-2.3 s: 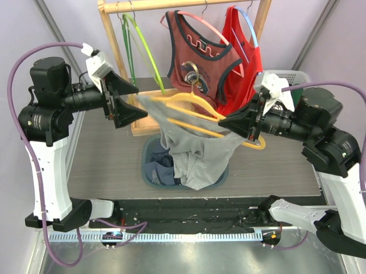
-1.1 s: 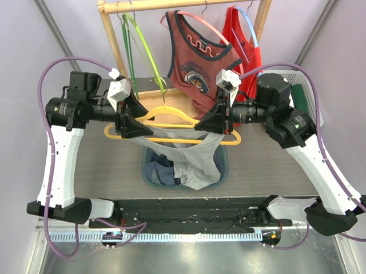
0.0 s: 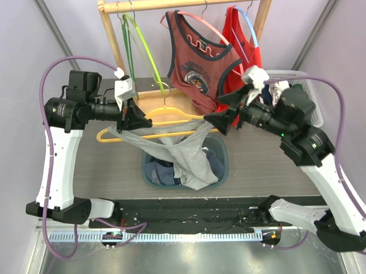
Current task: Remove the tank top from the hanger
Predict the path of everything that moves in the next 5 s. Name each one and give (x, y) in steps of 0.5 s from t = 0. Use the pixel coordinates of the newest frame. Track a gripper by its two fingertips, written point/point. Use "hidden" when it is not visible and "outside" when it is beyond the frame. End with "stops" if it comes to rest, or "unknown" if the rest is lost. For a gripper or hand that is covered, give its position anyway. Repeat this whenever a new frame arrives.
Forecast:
grey tank top: (176, 150) (176, 148) (176, 147) (176, 147) (180, 146) (184, 146) (184, 149) (180, 156) (176, 159) stops
yellow hanger: (162, 123) (162, 119) (162, 118) (162, 118) (161, 119) (160, 120) (162, 121) (167, 124) (165, 122) (166, 126) (169, 131)
robot's left gripper: (152, 123)/(152, 124) (151, 120)/(152, 120) (152, 119)/(152, 120) (152, 120)/(152, 121) (152, 121)/(152, 122) (151, 122)/(151, 122) (151, 122)/(151, 123) (153, 122)/(153, 123) (153, 119)/(153, 119) (157, 128)/(157, 128) (158, 131)/(158, 132)
robot's right gripper: (204, 116)/(217, 99) (211, 135)/(220, 125) (199, 133)/(208, 125) (197, 125)/(197, 125) (217, 120)/(217, 120) (230, 119)/(230, 119) (232, 123)/(232, 123) (218, 139)/(231, 132) (242, 133)/(260, 121) (227, 112)/(244, 98) (199, 129)/(199, 113)

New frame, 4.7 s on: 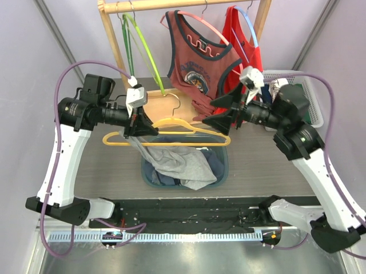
grey tank top: (178, 161) (178, 162) (179, 162) (179, 162) (178, 158) (178, 158) (178, 158) (178, 157) (178, 154) (183, 154) (182, 164)
yellow hanger: (169, 131) (169, 130) (176, 130) (182, 129) (195, 132) (198, 134) (198, 134) (201, 136) (217, 147) (255, 108) (214, 89)
robot's left gripper: (158, 132)/(158, 132) (158, 131)/(158, 132) (158, 130)/(158, 131) (155, 117)/(157, 135) (146, 126)/(149, 133) (150, 134)/(150, 135) (154, 131)/(156, 133) (151, 126)/(152, 126) (143, 114)/(144, 114) (157, 114)/(157, 114) (161, 149)/(163, 150)
robot's right gripper: (203, 119)/(210, 103) (195, 136)/(194, 119) (188, 134)/(188, 130) (198, 130)/(198, 129) (207, 132)/(208, 132) (209, 134)/(210, 134) (208, 134)/(209, 134) (211, 135)/(211, 135) (229, 149)/(230, 148) (264, 116)/(265, 116) (221, 89)/(222, 89)

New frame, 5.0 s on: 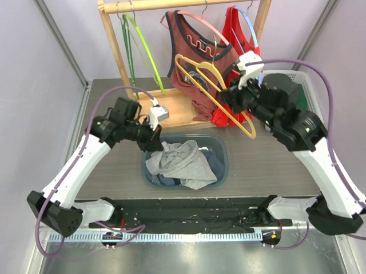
yellow hanger: (214, 90) (202, 61) (191, 49) (179, 44) (170, 42) (159, 45) (160, 46) (162, 51) (161, 50) stops
robot's left gripper: (163, 148)/(163, 149) (152, 152)/(160, 164) (151, 158)/(160, 175) (155, 127)/(168, 146) (154, 133)/(164, 154) (153, 131)/(163, 153) (152, 130)/(162, 152) (153, 126)/(163, 149) stops
robot's right gripper: (223, 92)/(223, 91) (206, 61)/(207, 60) (196, 47)/(197, 47) (185, 46)/(185, 46) (177, 45)/(177, 44) (162, 51)/(163, 51) (162, 60)/(173, 54) (222, 26)/(240, 21) (214, 39)/(231, 35) (211, 54)/(222, 50) (208, 59)/(210, 58)

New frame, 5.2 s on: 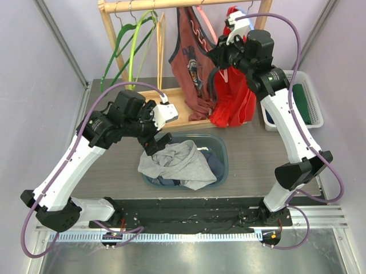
maroon printed tank top: (196, 65) (199, 67) (205, 72) (210, 77) (217, 75) (217, 87) (206, 113) (196, 137) (190, 148) (188, 155) (186, 157)
pink hanger: (206, 33) (209, 36) (215, 49) (226, 57) (267, 42) (259, 50) (227, 83) (197, 112) (187, 128) (182, 138) (178, 141)
robot's left gripper: (155, 125)/(165, 147) (154, 125)/(165, 146) (154, 124)/(165, 146) (155, 124)/(165, 146) (155, 124)/(166, 145) (156, 125)/(166, 147) (146, 132)/(153, 158) (139, 115)/(149, 144) (127, 102)/(142, 134) (154, 116)/(157, 146) (154, 134)/(154, 140)
robot's right gripper: (208, 53)/(211, 52) (210, 56)/(213, 55) (221, 73)/(223, 72) (235, 91)/(237, 89) (271, 96)/(273, 91) (262, 95)/(265, 92) (233, 124)/(234, 121) (226, 136)/(226, 133) (215, 146)/(215, 144) (211, 152)/(212, 149) (210, 155)/(210, 152)

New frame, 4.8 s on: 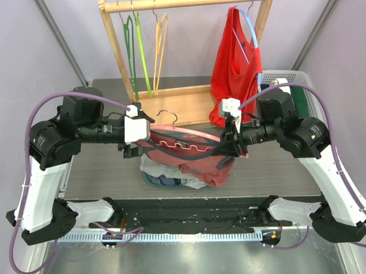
maroon printed tank top: (189, 155) (184, 158) (182, 156) (179, 153) (178, 150) (177, 147) stops
pink hanger: (182, 139) (175, 144) (171, 141) (166, 136) (164, 131) (162, 126) (162, 125) (162, 128) (160, 124) (159, 123) (160, 120)
robot's left gripper: (155, 123)/(156, 148) (154, 134)/(154, 144) (156, 137)/(156, 141) (152, 131)/(152, 132) (146, 117)/(147, 118) (150, 117)/(150, 118) (149, 118)/(150, 119) (149, 122)/(149, 123) (146, 119)/(146, 120) (141, 118)/(141, 119) (142, 115)/(142, 116)
robot's right gripper: (211, 152)/(211, 149) (205, 155)/(205, 153) (204, 154)/(204, 151) (198, 141)/(202, 126) (214, 128)/(227, 111) (204, 128)/(215, 120) (206, 122)/(209, 120) (212, 121)/(212, 121) (222, 116)/(222, 116) (228, 121)/(228, 121) (222, 132)/(222, 132)

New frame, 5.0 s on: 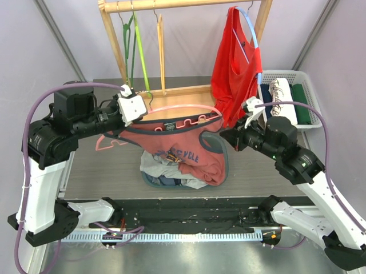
maroon printed tank top: (180, 147) (180, 147) (180, 147) (181, 149) (181, 153) (180, 156) (180, 158) (180, 158) (180, 158) (181, 156) (183, 154)
pink hanger: (160, 120) (161, 120) (160, 121) (163, 122) (163, 125) (166, 132) (173, 142) (173, 143) (171, 143) (181, 141) (193, 137)
robot's left gripper: (142, 115)/(142, 116) (143, 115)/(143, 116) (142, 116)/(142, 117) (142, 118)/(143, 119) (143, 118)/(143, 119) (155, 137)/(155, 138) (164, 139)/(164, 140) (163, 134)/(163, 135) (162, 133)/(162, 134) (152, 105)/(161, 134) (132, 114)/(150, 133)
robot's right gripper: (222, 132)/(222, 132) (216, 139)/(233, 130) (217, 124)/(217, 124) (229, 126)/(229, 126) (214, 137)/(223, 130) (222, 139)/(227, 120) (196, 144)/(197, 128) (189, 146)/(191, 130) (191, 140)/(192, 134) (204, 135)/(205, 132) (211, 132)/(213, 130)

